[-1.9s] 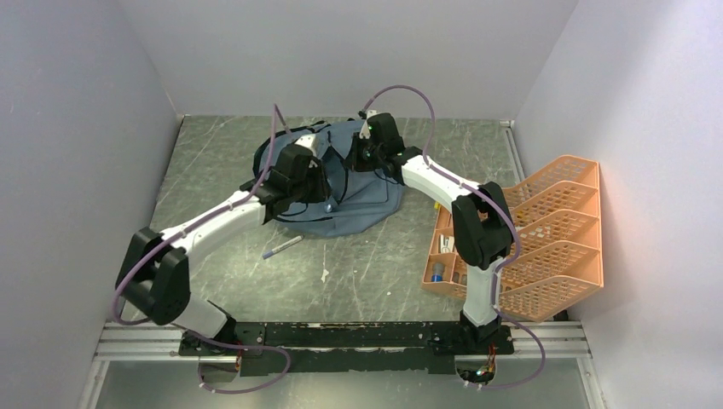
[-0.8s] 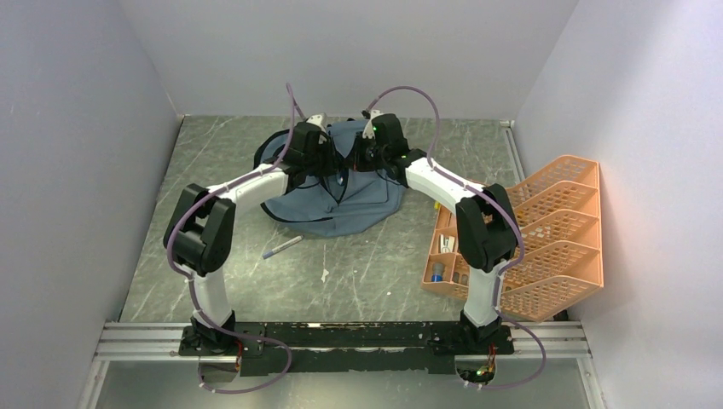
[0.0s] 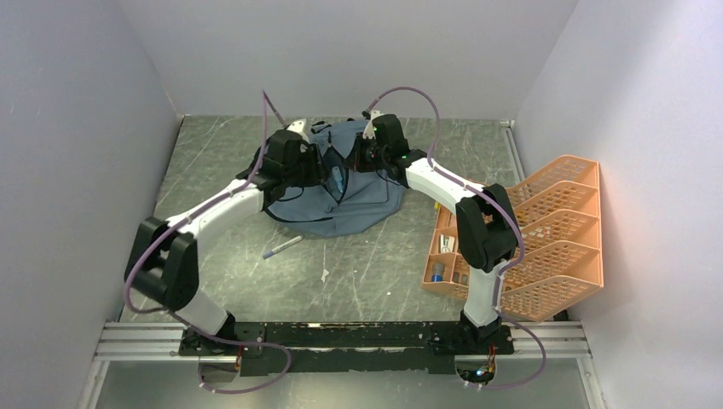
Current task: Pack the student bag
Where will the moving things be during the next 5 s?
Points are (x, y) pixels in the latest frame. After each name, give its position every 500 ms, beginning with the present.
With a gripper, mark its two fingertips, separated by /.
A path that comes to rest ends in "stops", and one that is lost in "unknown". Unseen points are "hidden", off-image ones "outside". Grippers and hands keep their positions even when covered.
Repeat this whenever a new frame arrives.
white pen with blue tip: (282, 246) (282, 246) (282, 246) (282, 245) (279, 240) (278, 238) (277, 238) (274, 243) (273, 249) (303, 218) (324, 196)
robot's left gripper: (319, 175)/(330, 174) (276, 218)/(294, 212) (271, 245)/(288, 235) (270, 253)/(287, 243) (263, 248)/(278, 240) (262, 239)/(279, 231) (263, 242)/(280, 234) (269, 239)/(273, 236) (271, 241)/(272, 241) (302, 212)/(302, 212) (329, 179)/(329, 179)

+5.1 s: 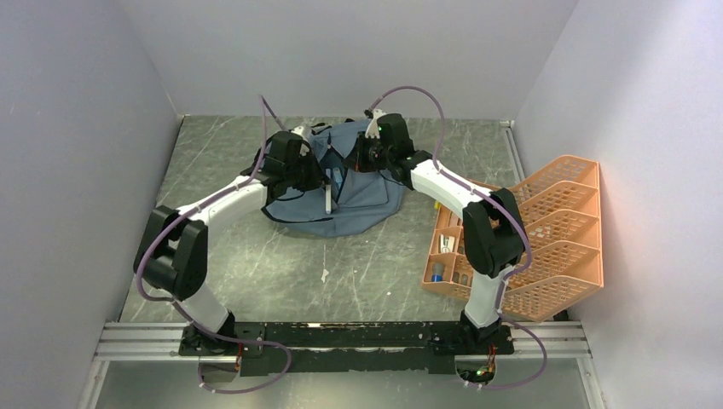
white pen with blue tip: (329, 191) (338, 172) (339, 175) hidden hidden hidden hidden hidden hidden hidden hidden
robot's left gripper: (330, 182)/(330, 182) (341, 163)/(341, 163) (343, 165)/(349, 164) (333, 167)/(340, 166) (327, 178)/(332, 177) (342, 176)/(347, 176) stops
robot's right gripper: (344, 164)/(344, 164) (341, 165)/(341, 165) (341, 165)/(341, 165) (342, 165)/(343, 165) (345, 165)/(345, 165) (351, 165)/(358, 164) (409, 157)/(421, 159) (432, 152)/(448, 154) (439, 169)/(453, 171) (439, 177)/(448, 178) (440, 180)/(444, 181)

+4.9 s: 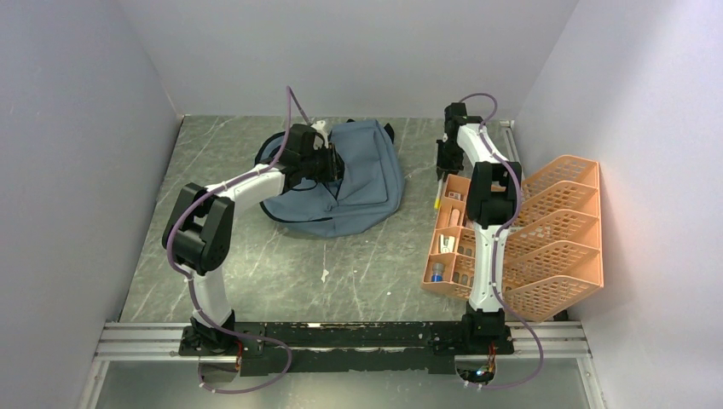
white and yellow highlighter: (439, 192) (417, 180) (382, 158) (345, 172) (321, 181) (317, 180) (305, 186) (300, 190) (312, 185) (322, 178) (329, 171)
robot's left gripper: (342, 176)/(348, 176) (332, 170)/(343, 170) (307, 159)/(324, 161) (316, 176)/(331, 181) (321, 175)/(329, 176) (322, 177)/(323, 177) (298, 182)/(299, 182) (299, 190)/(300, 189) (309, 190)/(310, 190) (326, 176)/(327, 176) (334, 169)/(334, 169)
robot's right gripper: (440, 180)/(444, 181) (432, 172)/(435, 173) (383, 138)/(386, 138) (325, 157)/(326, 157) (317, 157)/(318, 157) (319, 156)/(323, 156) (339, 152)/(351, 152) (328, 165)/(342, 161) (341, 166)/(342, 166) stops

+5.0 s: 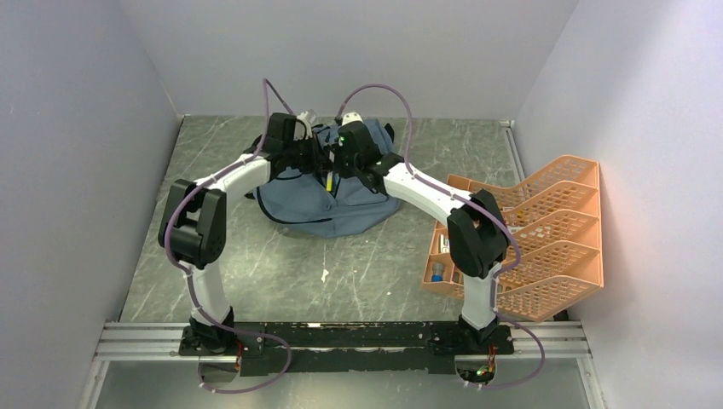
robot's left gripper: (334, 169)/(335, 168) (342, 163)/(344, 162) (333, 171)/(338, 169) (294, 177)/(299, 175) (286, 173)/(292, 171) (298, 173)/(308, 170) (308, 174)/(318, 171) (326, 163)/(327, 163) (326, 174)/(326, 174) stops
robot's right gripper: (339, 165)/(340, 165) (337, 166)/(338, 166) (338, 167)/(338, 167) (328, 169)/(329, 169) (312, 170)/(323, 166) (325, 121)/(337, 123) (328, 129)/(339, 132) (326, 130)/(337, 133) (325, 134)/(335, 137) (322, 142)/(332, 144) (320, 145)/(325, 146)

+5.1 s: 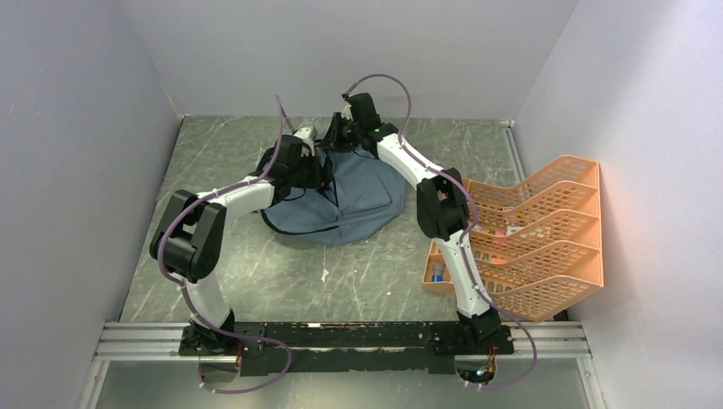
blue backpack: (333, 189) (333, 189) (332, 189) (330, 189) (330, 189) (330, 189) (330, 188) (333, 185) (334, 182) (329, 179) (323, 176)
robot's left gripper: (329, 179)/(329, 179) (328, 180)/(330, 180) (310, 175)/(316, 173) (306, 150)/(315, 144) (311, 159)/(319, 151) (314, 155)/(321, 147) (320, 153)/(324, 148) (328, 150)/(328, 150) (331, 140)/(331, 140) (317, 137)/(317, 137) (306, 139)/(306, 139)
robot's right gripper: (321, 147)/(323, 147) (322, 147)/(322, 147) (319, 138)/(319, 138) (321, 146)/(321, 146) (320, 146)/(320, 146) (319, 147)/(319, 147) (319, 147)/(319, 147) (321, 151)/(321, 151) (328, 154)/(328, 154) (322, 187)/(322, 187) (331, 204)/(331, 204)

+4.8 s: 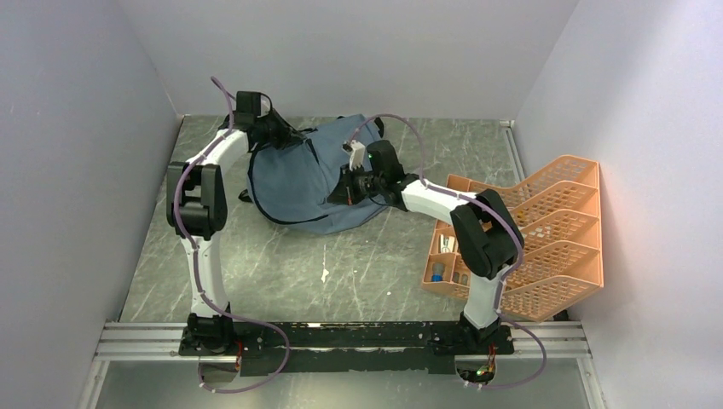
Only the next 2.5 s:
robot's left gripper: (305, 138)/(305, 138) (290, 139)/(296, 132) (246, 118)/(264, 111) (222, 177)/(251, 173) (217, 196)/(248, 192) (216, 200)/(247, 194)
robot's right gripper: (328, 201)/(328, 201) (333, 212)/(337, 210) (360, 164)/(374, 161) (400, 180)/(434, 179) (421, 190)/(456, 194) (430, 186)/(467, 190)

